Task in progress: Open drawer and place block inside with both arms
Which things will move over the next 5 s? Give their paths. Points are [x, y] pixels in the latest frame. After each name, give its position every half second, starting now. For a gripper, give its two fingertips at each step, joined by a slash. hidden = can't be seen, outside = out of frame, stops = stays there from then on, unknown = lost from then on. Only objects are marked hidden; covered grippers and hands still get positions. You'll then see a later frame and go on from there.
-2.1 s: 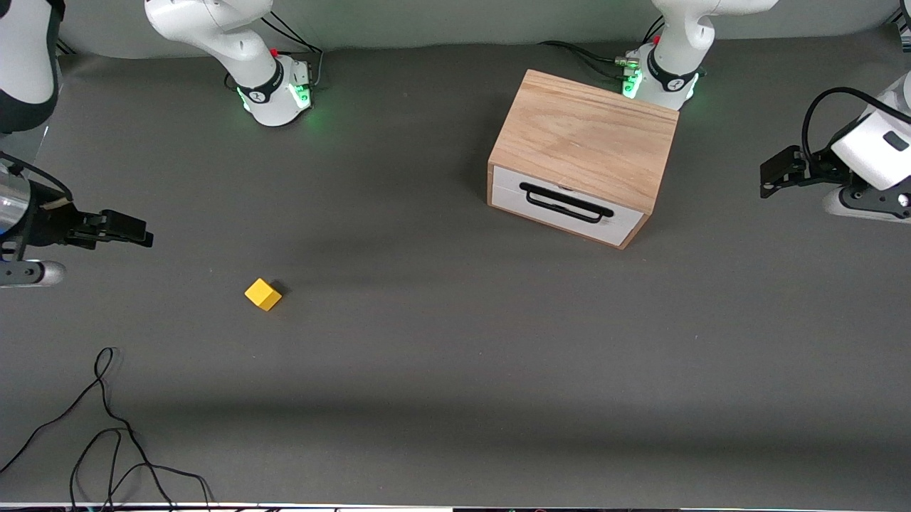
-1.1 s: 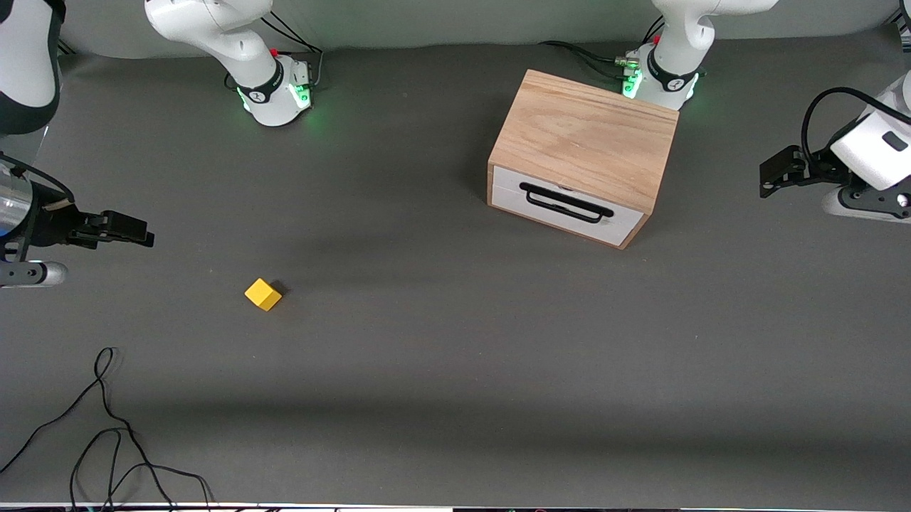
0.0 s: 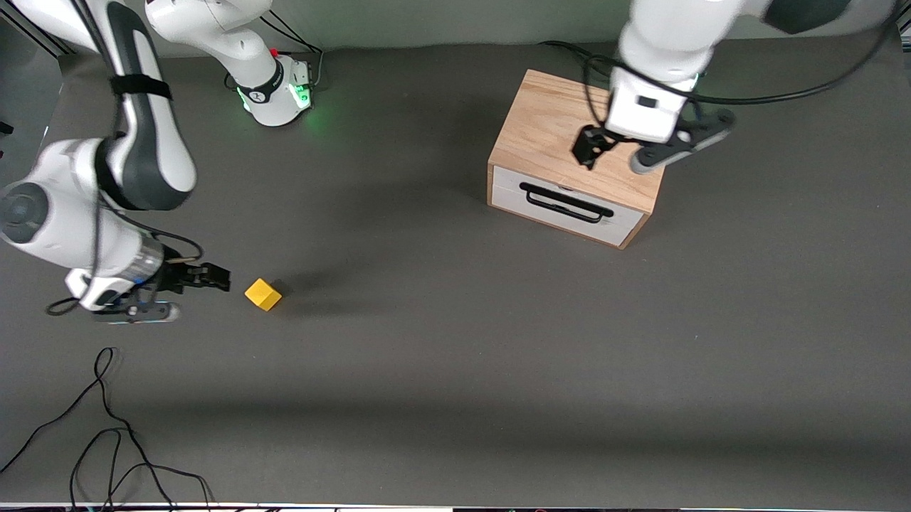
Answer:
yellow block: [263, 294] [263, 294] [263, 294] [263, 294] [263, 294] [263, 294] [263, 293] [262, 292] [239, 294] [207, 270] [168, 242]
white-fronted wooden drawer: [575, 174] [575, 174] [575, 174] [575, 174] [575, 174] [575, 175] [574, 176] [574, 177] [571, 189] [566, 200] [561, 215]
robot's left gripper: [587, 165]/[636, 139] [555, 173]/[591, 136] [558, 196]/[589, 156] [550, 222]/[577, 184] [545, 231]/[568, 195] [545, 238]/[568, 203] [543, 242]/[566, 209] [542, 247]/[565, 213] [537, 264]/[559, 231] [531, 278]/[553, 245] [523, 298]/[545, 264]
robot's right gripper: [185, 289]/[228, 287] [209, 301]/[250, 299] [222, 306]/[260, 305] [244, 305]/[282, 302] [244, 313]/[280, 300] [247, 313]/[282, 296] [252, 308]/[283, 291] [259, 305]/[279, 295] [233, 308]/[255, 299] [201, 286]/[224, 281] [162, 259]/[190, 256]

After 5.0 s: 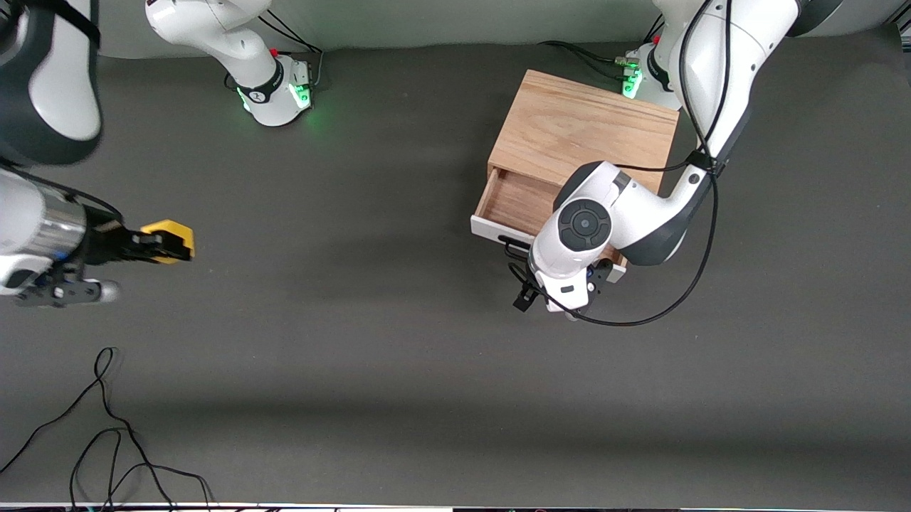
yellow block: [168, 242] [142, 227] [141, 229] [132, 225] [150, 205] [240, 180] [350, 169] [425, 175] [480, 189] [497, 211] [508, 220]
robot's left gripper: [523, 298]/[545, 264] [524, 306]/[545, 272] [516, 324]/[537, 289] [577, 282]/[612, 245] [739, 211]/[796, 193] [775, 193]/[836, 189] [775, 194]/[837, 193] [776, 193]/[839, 193] [757, 194]/[820, 197] [767, 196]/[830, 201] [766, 199]/[829, 203]
robot's right gripper: [161, 258]/[189, 256] [132, 243]/[163, 242] [129, 244]/[160, 244] [122, 244]/[152, 244] [128, 221]/[158, 218] [234, 195]/[264, 198] [340, 181]/[367, 190] [411, 176]/[436, 188] [461, 188]/[485, 198] [481, 210]/[505, 220] [495, 221]/[518, 231]

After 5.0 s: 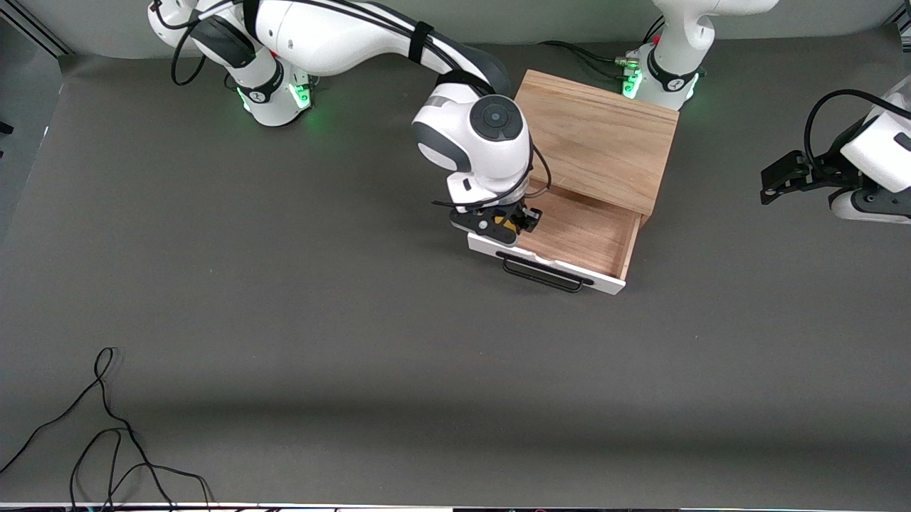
robot's right gripper: [495, 222]/[518, 231] [494, 222]/[520, 233] [489, 219]/[528, 234] [432, 199]/[476, 214] [313, 186]/[362, 192] [176, 189]/[228, 191] [91, 223]/[145, 222] [94, 213]/[148, 211] stops

